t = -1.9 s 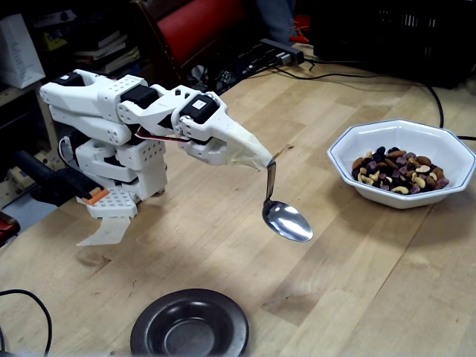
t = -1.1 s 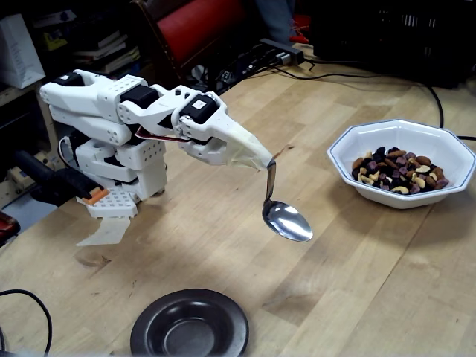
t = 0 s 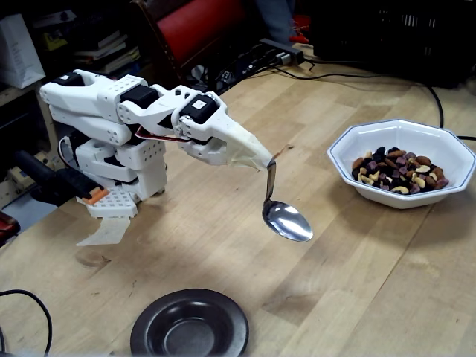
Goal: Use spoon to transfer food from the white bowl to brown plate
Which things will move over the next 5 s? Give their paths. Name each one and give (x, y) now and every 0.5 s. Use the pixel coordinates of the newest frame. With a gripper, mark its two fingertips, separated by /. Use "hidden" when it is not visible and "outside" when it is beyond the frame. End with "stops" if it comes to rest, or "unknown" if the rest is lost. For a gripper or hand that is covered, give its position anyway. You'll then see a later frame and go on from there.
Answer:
bent metal spoon: (283, 210) (283, 210) (293, 196) (299, 188) (306, 181) (312, 174) (325, 175) (337, 176) (350, 177) (355, 177) (361, 176)
gripper: (262, 159)/(262, 158) (262, 159)/(262, 158) (272, 141)/(271, 140) (273, 132)/(273, 131) (270, 113)/(270, 112) (287, 111)/(286, 110) (340, 133)/(340, 132) (347, 121)/(347, 120) (343, 119)/(343, 118) (342, 128)/(342, 126) (350, 119)/(349, 118)

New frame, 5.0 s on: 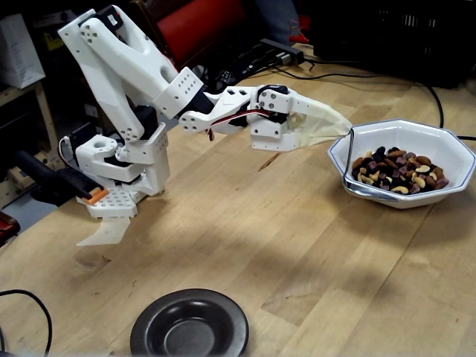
bent metal spoon: (361, 176) (359, 165) (357, 154) (360, 158) (363, 163) (374, 171) (390, 175) (394, 177) (386, 179) (383, 180) (378, 178)
gripper: (350, 119)/(349, 118) (353, 88)/(353, 87) (350, 103)/(350, 102) (352, 106)/(352, 104) (356, 120)/(356, 119) (375, 128)/(375, 127) (388, 138)/(388, 137) (388, 137)/(388, 136) (373, 154)/(373, 153) (366, 153)/(367, 152) (359, 132)/(359, 130)

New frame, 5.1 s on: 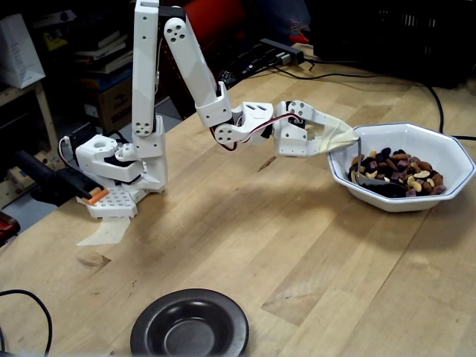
bent metal spoon: (376, 177) (376, 177) (378, 176) (385, 173) (393, 170) (397, 169) (392, 176) (391, 177) stops
gripper: (359, 132)/(359, 130) (359, 131)/(359, 130) (360, 131)/(360, 130) (378, 105)/(378, 104) (383, 112)/(383, 110) (386, 120)/(386, 119) (377, 135)/(377, 134) (367, 164)/(367, 162) (368, 162)/(368, 161) (374, 139)/(375, 138) (375, 136)/(375, 135)

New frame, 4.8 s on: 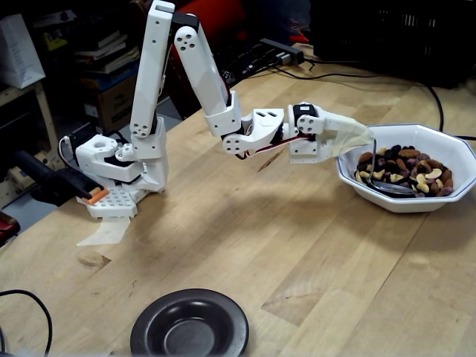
bent metal spoon: (388, 178) (388, 178) (388, 178) (387, 177) (385, 175) (385, 171) (392, 162) (399, 154) (411, 133) (413, 166) (399, 208)
portion of nuts and dried fruit: (396, 179) (396, 179) (396, 179) (396, 179) (394, 177) (393, 174) (399, 168) (405, 162) (418, 142) (419, 178) (406, 221)
gripper: (375, 135)/(375, 134) (374, 139)/(374, 138) (368, 161)/(369, 160) (367, 158)/(368, 157) (364, 149)/(365, 148) (375, 127)/(375, 127) (380, 133)/(380, 133) (385, 108)/(385, 108) (387, 75)/(387, 74) (389, 115)/(389, 114) (374, 148)/(374, 147)

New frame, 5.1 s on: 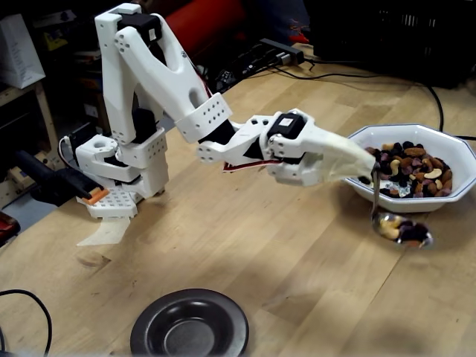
bent metal spoon: (396, 216) (341, 236) (286, 255) (235, 274) (198, 292) (166, 304) (145, 306) (153, 300) (180, 292) stops
portion of nuts and dried fruit: (403, 230) (348, 250) (293, 271) (241, 291) (201, 309) (167, 322) (145, 325) (162, 326) (194, 329) (184, 329) (184, 329)
gripper: (368, 157)/(368, 156) (303, 206)/(302, 205) (258, 184)/(257, 183) (206, 208)/(205, 207) (172, 231)/(171, 230) (152, 238)/(151, 237) (149, 239)/(149, 238) (176, 231)/(176, 230) (208, 219)/(208, 217) stops

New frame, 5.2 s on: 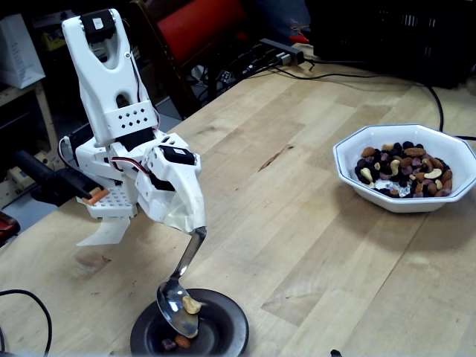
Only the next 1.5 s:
bent metal spoon: (180, 292) (172, 289) (165, 283) (160, 277)

